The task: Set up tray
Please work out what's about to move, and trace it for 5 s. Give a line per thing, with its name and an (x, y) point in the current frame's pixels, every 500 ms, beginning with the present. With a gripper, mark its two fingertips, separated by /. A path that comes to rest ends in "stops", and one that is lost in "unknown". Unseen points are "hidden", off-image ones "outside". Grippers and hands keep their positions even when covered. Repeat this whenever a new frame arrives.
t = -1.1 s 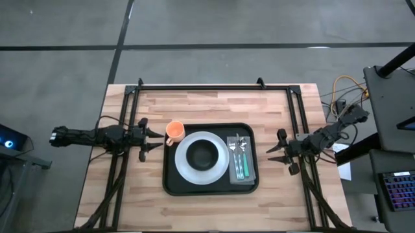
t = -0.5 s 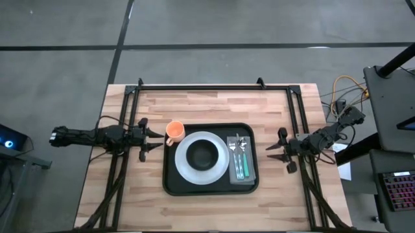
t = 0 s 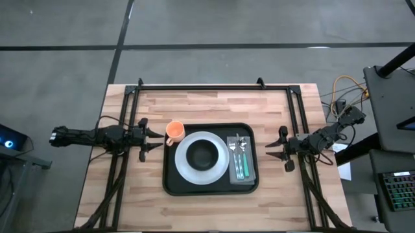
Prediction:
robot's left gripper: (164, 137)/(164, 143) (164, 137)/(164, 143) (164, 137)/(164, 143) (164, 138)/(164, 144) (165, 139)/(165, 145) (167, 136)/(167, 142) (167, 136)/(167, 142) (167, 136)/(167, 141) (166, 128)/(167, 134) stops
robot's right gripper: (265, 153)/(265, 147) (265, 152)/(265, 147) (268, 150)/(267, 145) (267, 150)/(266, 145) (267, 151)/(266, 145) (268, 142)/(268, 136) (267, 142)/(267, 137) (266, 134)/(268, 129) stops

